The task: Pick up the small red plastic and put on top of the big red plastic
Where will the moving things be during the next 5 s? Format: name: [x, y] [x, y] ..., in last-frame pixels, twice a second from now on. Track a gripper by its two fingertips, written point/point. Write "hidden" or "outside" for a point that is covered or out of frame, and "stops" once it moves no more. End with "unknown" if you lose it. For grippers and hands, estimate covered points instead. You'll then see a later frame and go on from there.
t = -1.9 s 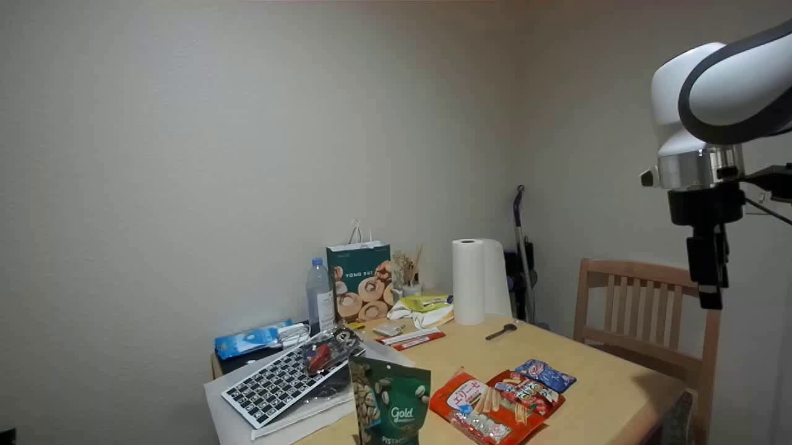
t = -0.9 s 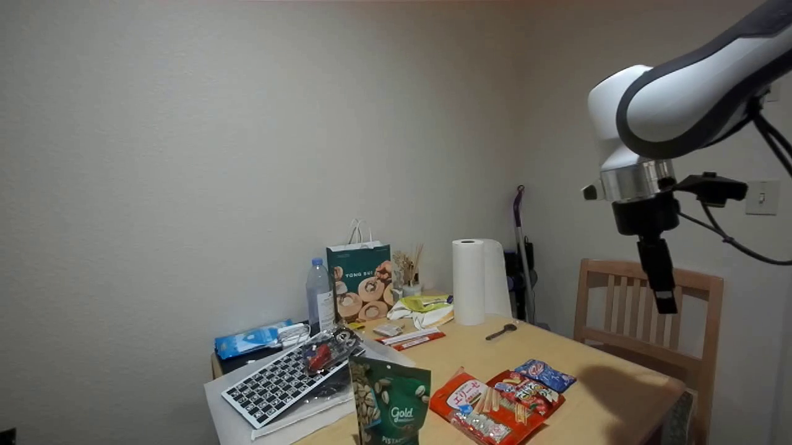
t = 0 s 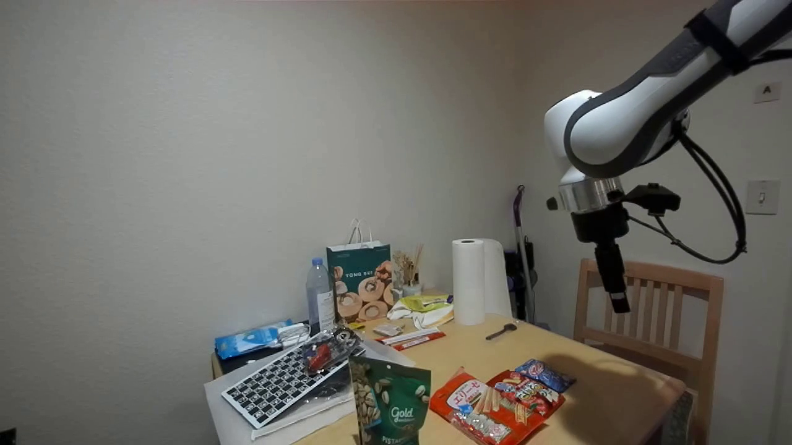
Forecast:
gripper: [621, 291]/[623, 311] [588, 301]/[584, 322] [581, 316]/[568, 334] [583, 357]/[560, 376] [572, 354]/[548, 372] [567, 355]/[546, 375] [559, 357]/[539, 378] [550, 359]/[531, 381] [526, 376]/[501, 389] [527, 376]/[500, 389] [537, 378]/[510, 390]

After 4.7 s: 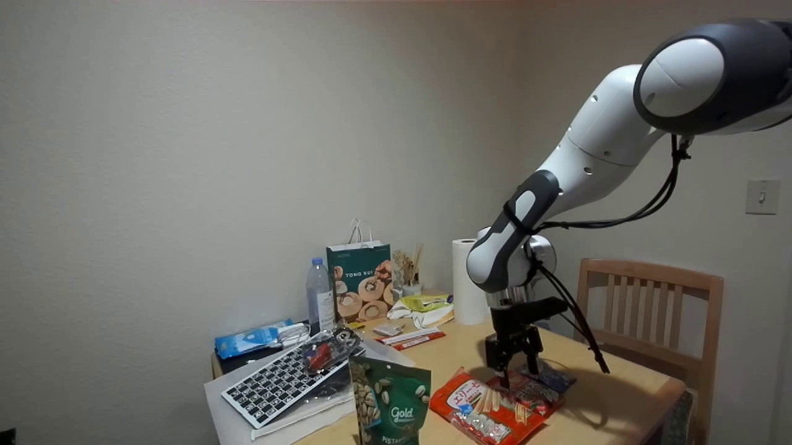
small red snack packet: [526, 393] [525, 393] [523, 392] [520, 392] [514, 392] [508, 392] [505, 404] [492, 406] [489, 394] [491, 375] [488, 383]
gripper: [533, 374]/[507, 387] [539, 387]/[511, 397] [534, 388]/[515, 395] [520, 387]/[512, 389] [504, 382]/[501, 383] [504, 386]/[502, 388] [505, 400]/[503, 401] [489, 400]/[487, 402] [479, 377]/[477, 379] [485, 363]/[482, 365] [483, 374]/[481, 377]

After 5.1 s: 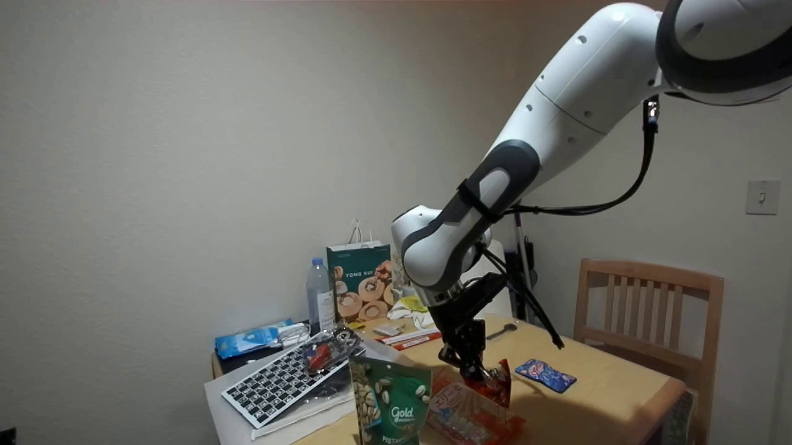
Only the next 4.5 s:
small red snack packet: [488, 384] [456, 396] [460, 400] [464, 406] [466, 407] [465, 404] [464, 401] [461, 400] stops
gripper: [481, 376]/[479, 378] [449, 387]/[447, 389] [455, 390]/[452, 392] [466, 398]/[460, 401] [471, 392]/[451, 404] [472, 376]/[444, 393] [468, 383]/[439, 401] [469, 380]/[443, 396] [479, 373]/[454, 382] [473, 361]/[447, 369]

